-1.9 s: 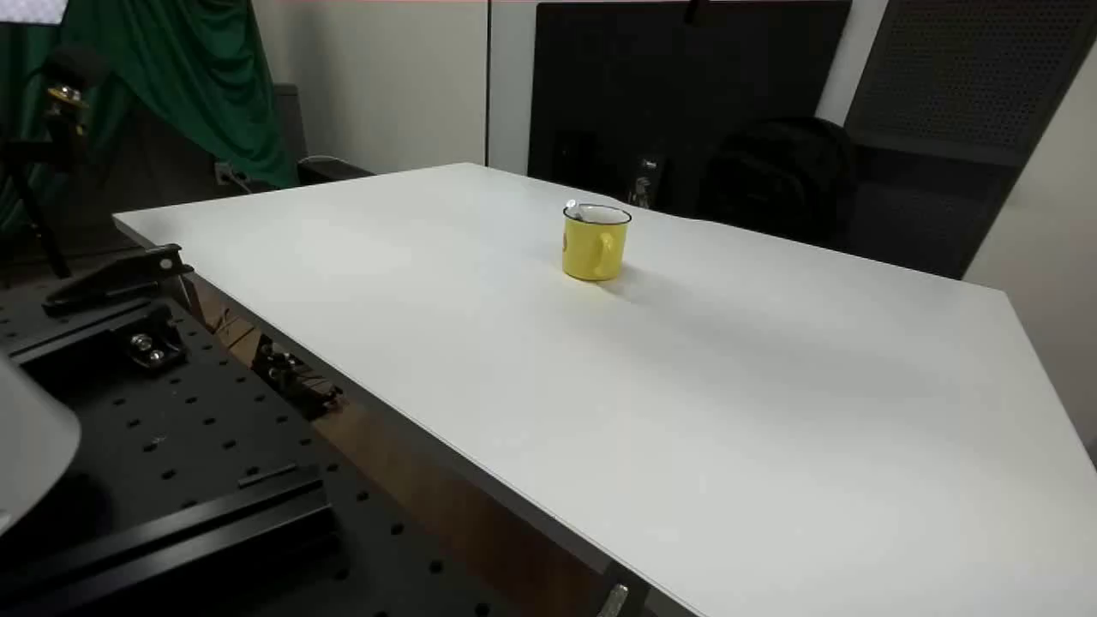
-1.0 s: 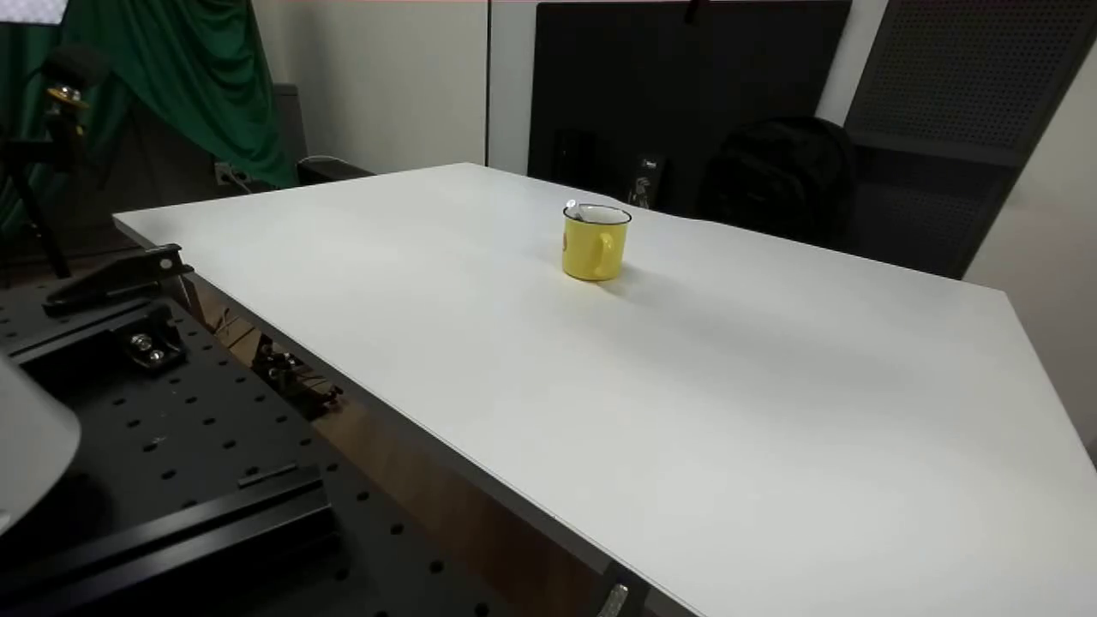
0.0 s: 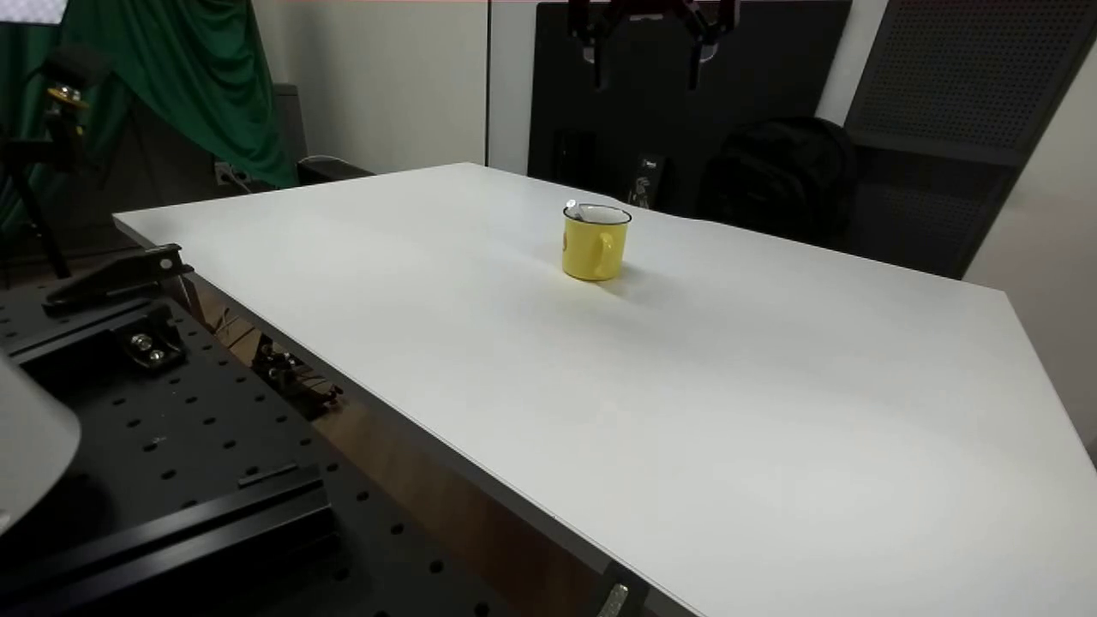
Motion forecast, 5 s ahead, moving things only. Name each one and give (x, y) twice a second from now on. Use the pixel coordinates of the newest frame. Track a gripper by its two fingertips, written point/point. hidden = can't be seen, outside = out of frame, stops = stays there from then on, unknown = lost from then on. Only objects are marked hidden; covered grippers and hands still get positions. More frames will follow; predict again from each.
black two-finger gripper: (598, 89)/(692, 89) (579, 125)/(670, 121) (559, 161)/(648, 153) (532, 174)/(615, 172) (520, 187)/(596, 185) (527, 203)/(603, 200) (543, 204)/(622, 197) (543, 191)/(619, 178) stops

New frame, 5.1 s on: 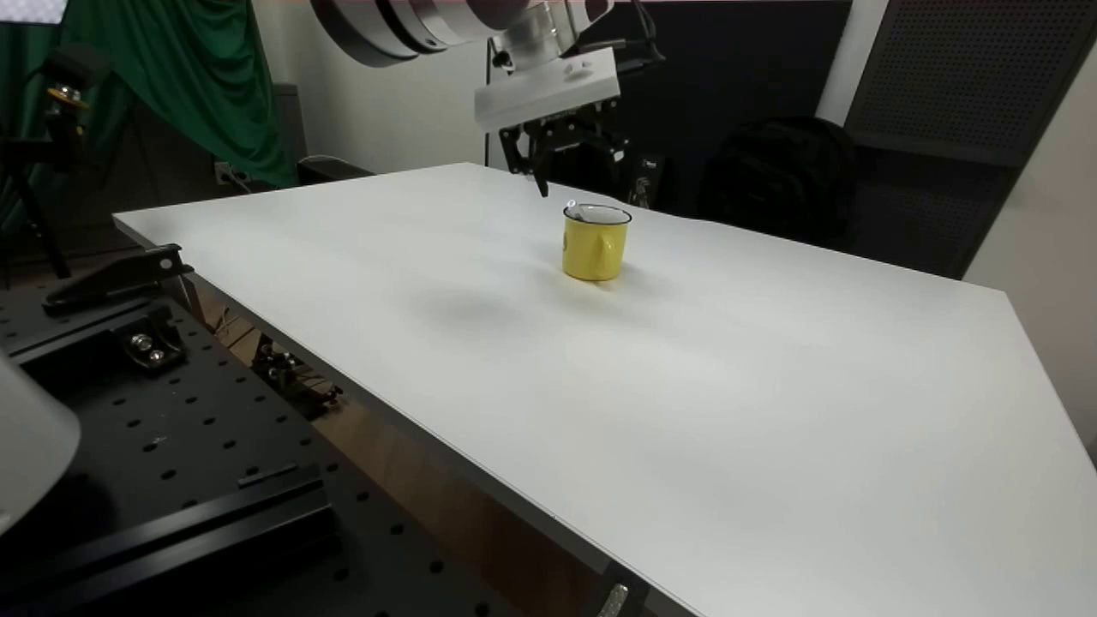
yellow mug: (595, 242) (595, 242) (595, 242) (595, 242) (598, 244) (611, 245) (621, 243) (629, 241) stops
white marker with blue cap: (590, 233) (590, 233) (590, 233) (592, 233) (598, 235) (613, 236) (626, 227) (636, 191) (623, 140) (576, 118) (515, 147)
black two-finger gripper: (545, 197)/(617, 182) (544, 209)/(618, 196) (555, 211)/(612, 201) (575, 218)/(596, 213) (581, 220)/(598, 216) (597, 221)/(613, 217) (612, 203)/(629, 200) (623, 160)/(640, 156) (616, 105)/(632, 103) (576, 83)/(589, 86) (515, 123)/(527, 128)

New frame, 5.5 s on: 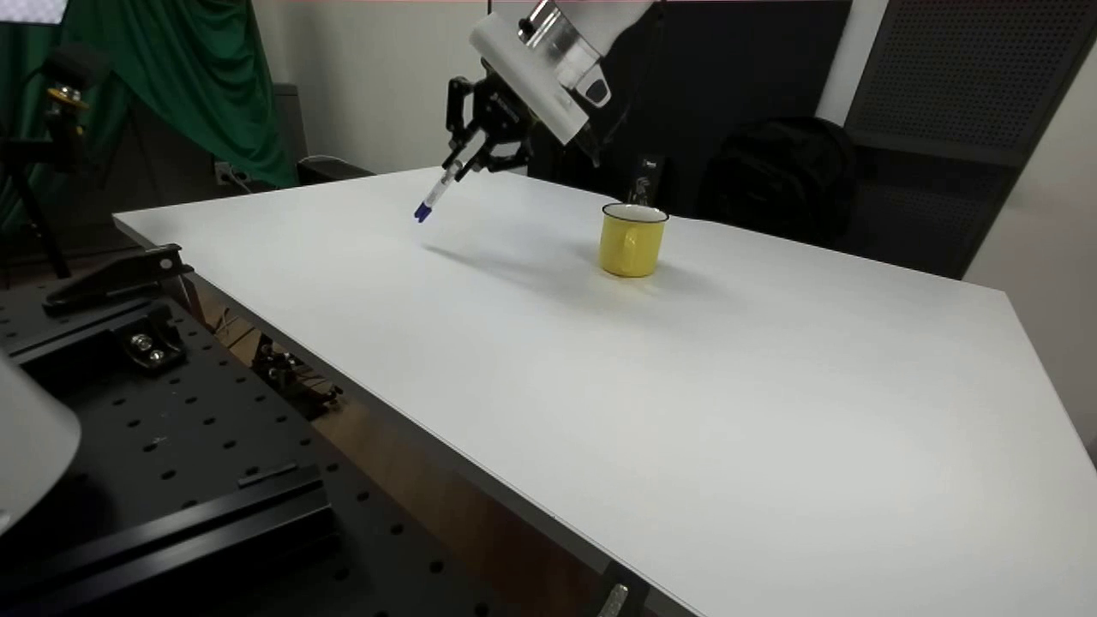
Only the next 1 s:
white marker with blue cap: (449, 178) (439, 215) (429, 251)
black two-finger gripper: (451, 165)/(461, 173) (472, 167)/(504, 182) (494, 170)/(547, 192)

